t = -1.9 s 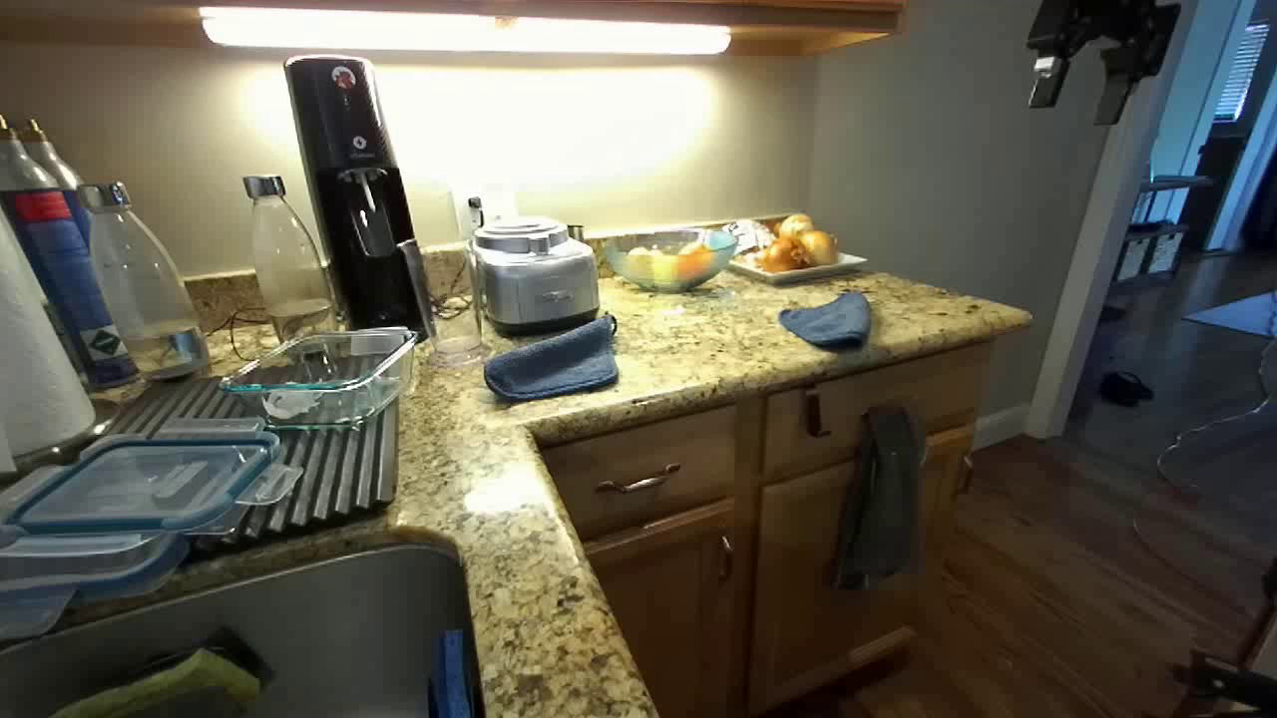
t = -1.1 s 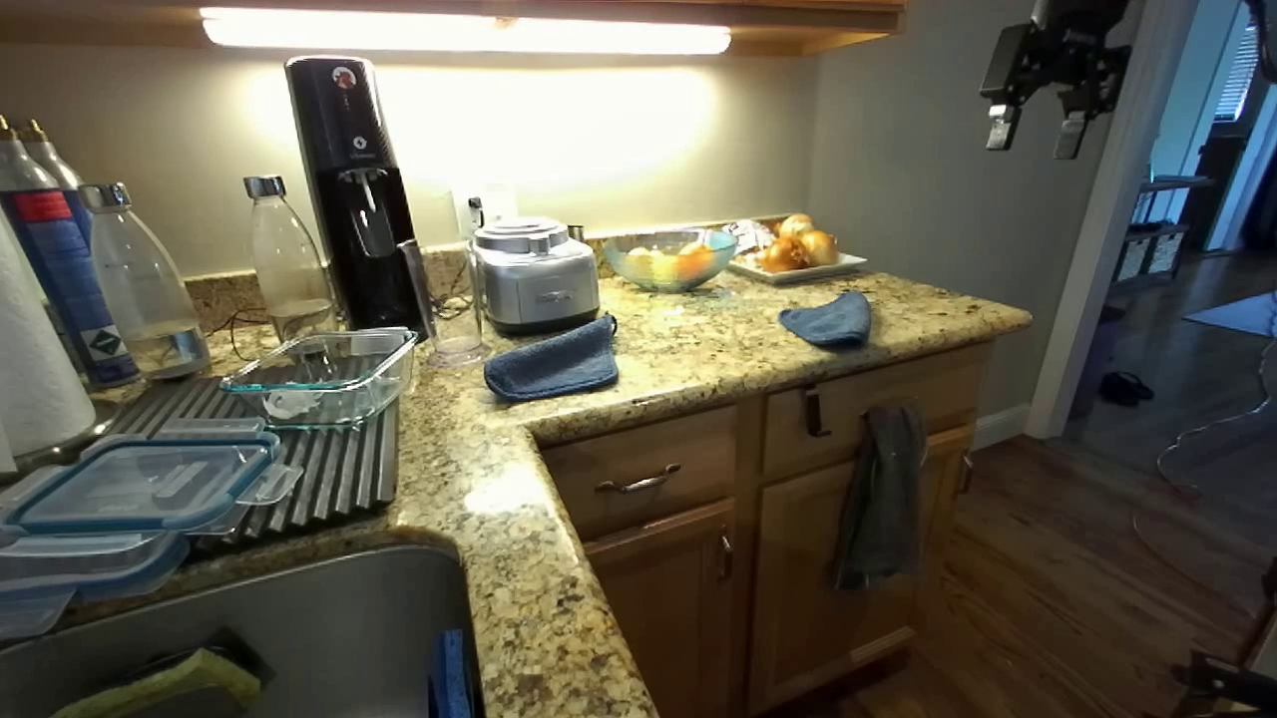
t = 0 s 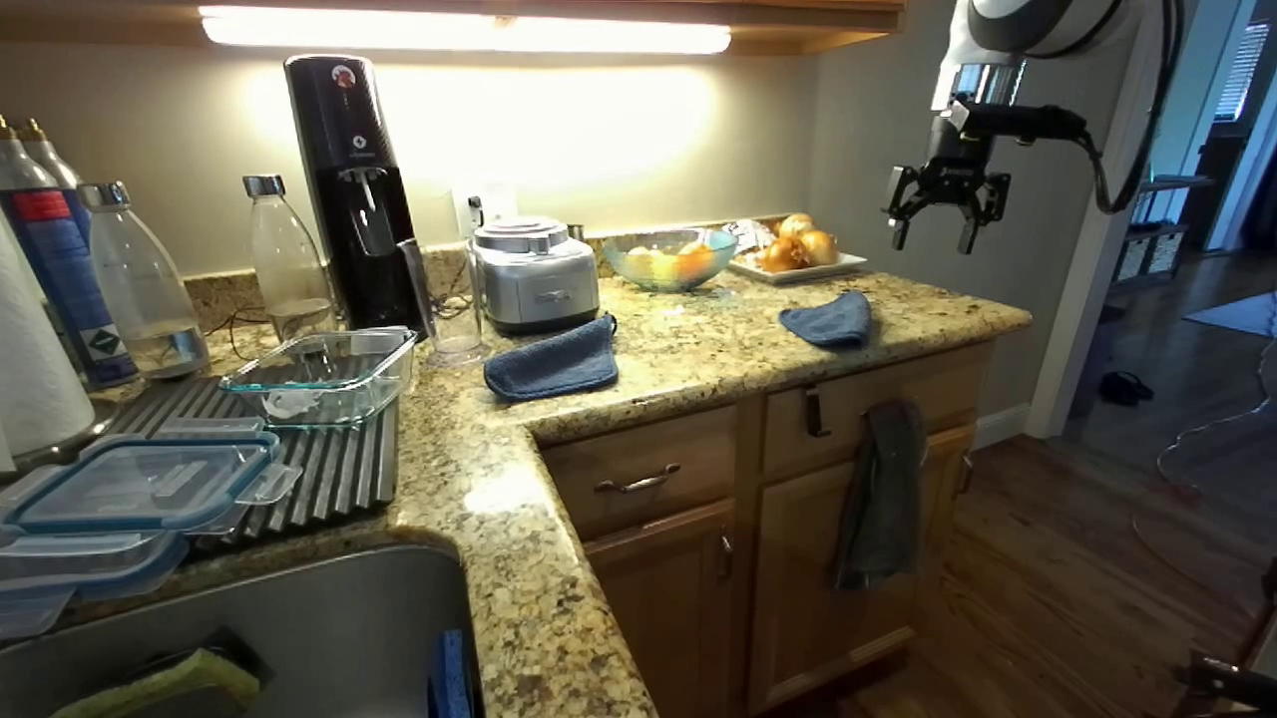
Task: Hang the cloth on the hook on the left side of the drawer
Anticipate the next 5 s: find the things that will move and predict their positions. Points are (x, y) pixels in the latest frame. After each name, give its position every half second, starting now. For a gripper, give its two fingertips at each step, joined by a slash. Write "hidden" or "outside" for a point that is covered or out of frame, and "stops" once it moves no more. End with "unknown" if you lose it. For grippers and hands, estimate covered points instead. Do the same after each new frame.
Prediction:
gripper: (961, 252)/(900, 249) (950, 273)/(890, 270) (918, 299)/(861, 296) (899, 306)/(847, 301) (889, 309)/(838, 302) (880, 307)/(836, 298) (873, 307)/(838, 300) (882, 308)/(833, 298) (867, 312)/(836, 306) (854, 309)/(846, 307) (847, 295)/(842, 294)

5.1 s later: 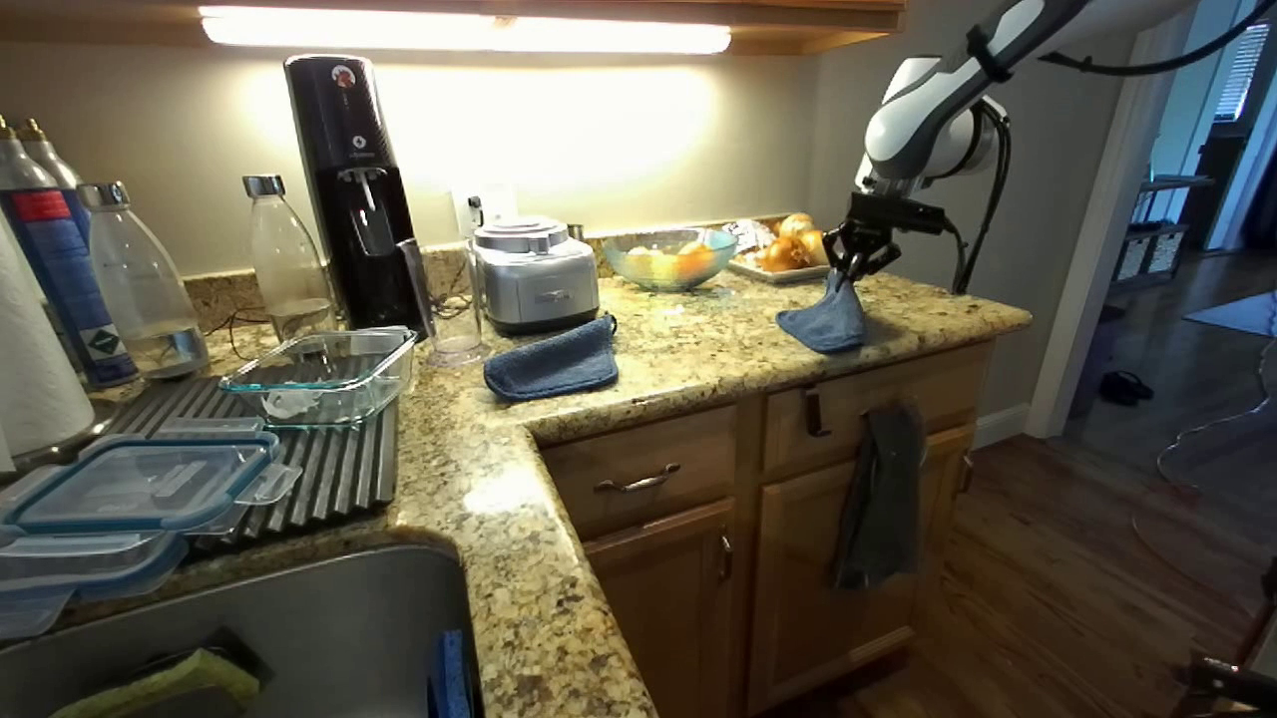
blue pot holder cloth: (826, 317) (856, 318) (862, 323) (864, 325) (874, 331) (898, 350) (899, 398) (900, 446) (907, 461) (902, 493) (880, 489)
gripper: (846, 291)/(841, 290) (852, 266)/(847, 266) (856, 265)/(850, 265) (854, 268)/(848, 267) (861, 273)/(855, 274) (884, 284)/(878, 285) (889, 334)/(884, 335) (888, 386)/(883, 387) (889, 391)/(884, 392) (889, 436)/(884, 437) (870, 431)/(865, 432)

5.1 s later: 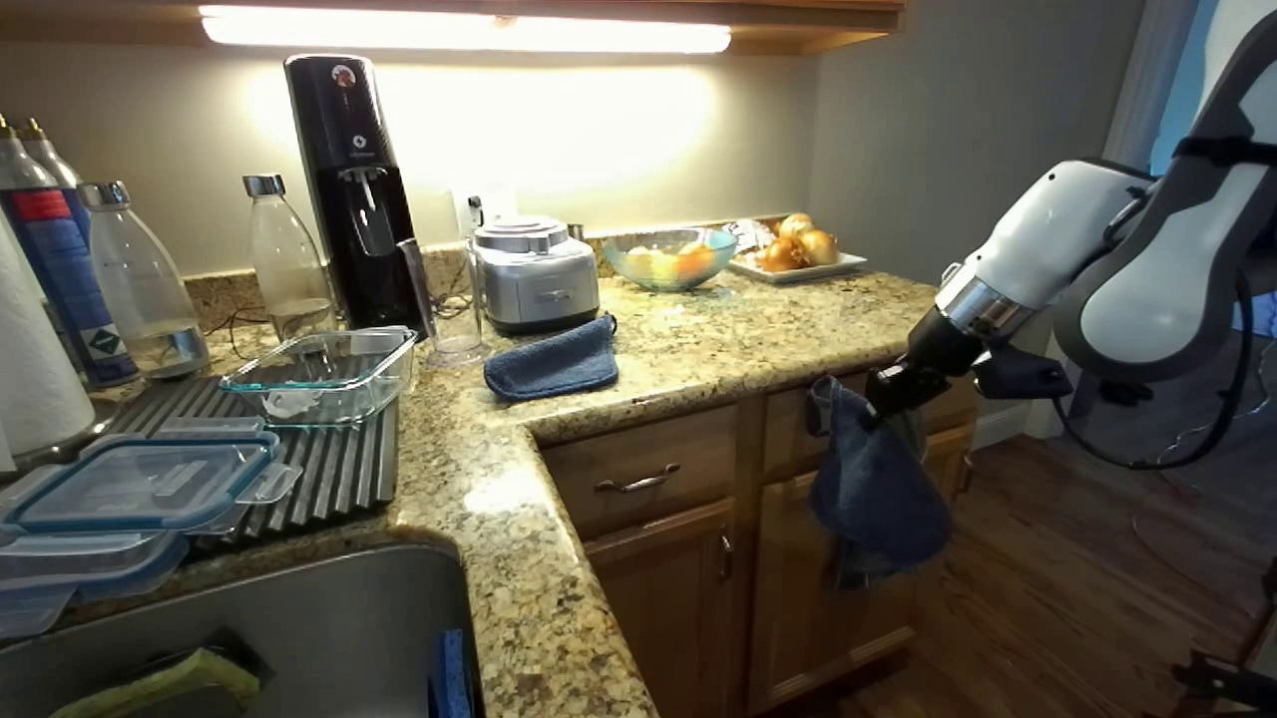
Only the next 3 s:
blue pot holder cloth: (876, 483) (880, 488) (876, 501) (871, 514) (856, 517) (836, 514) (816, 511)
gripper: (868, 426)/(864, 426) (870, 430)/(866, 430) (865, 445)/(860, 445) (862, 463)/(857, 462) (860, 459)/(855, 459) (864, 478)/(859, 478) (867, 490)/(851, 489)

